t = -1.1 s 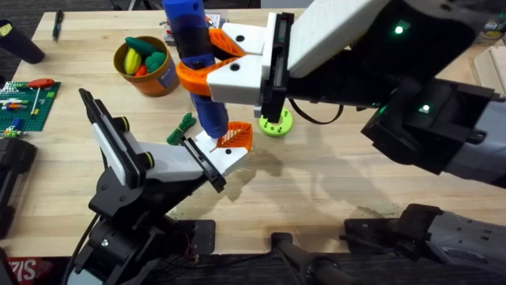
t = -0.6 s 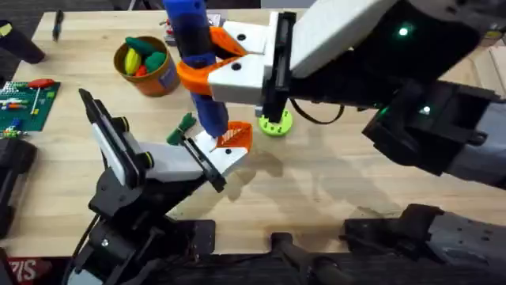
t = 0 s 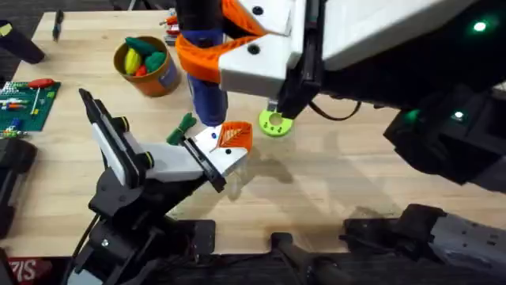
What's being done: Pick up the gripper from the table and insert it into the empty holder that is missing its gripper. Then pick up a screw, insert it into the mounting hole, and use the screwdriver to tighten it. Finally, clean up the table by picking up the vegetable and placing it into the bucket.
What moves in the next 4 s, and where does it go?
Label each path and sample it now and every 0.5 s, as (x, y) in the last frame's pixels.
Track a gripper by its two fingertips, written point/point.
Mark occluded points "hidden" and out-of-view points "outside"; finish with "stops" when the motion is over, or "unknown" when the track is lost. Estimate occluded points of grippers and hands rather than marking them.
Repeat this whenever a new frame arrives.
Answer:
blue and black electric screwdriver: (201, 40) (198, 43) (196, 47) (195, 51) (195, 55) (195, 56) (196, 57) stops
right gripper: (176, 41)/(195, 3) (173, 46)/(191, 8) (172, 50)/(189, 14) (172, 54)/(189, 19) (172, 58)/(188, 24) (173, 58)/(189, 25) (174, 57)/(191, 25) (177, 58)/(193, 26) (178, 59)/(195, 27)

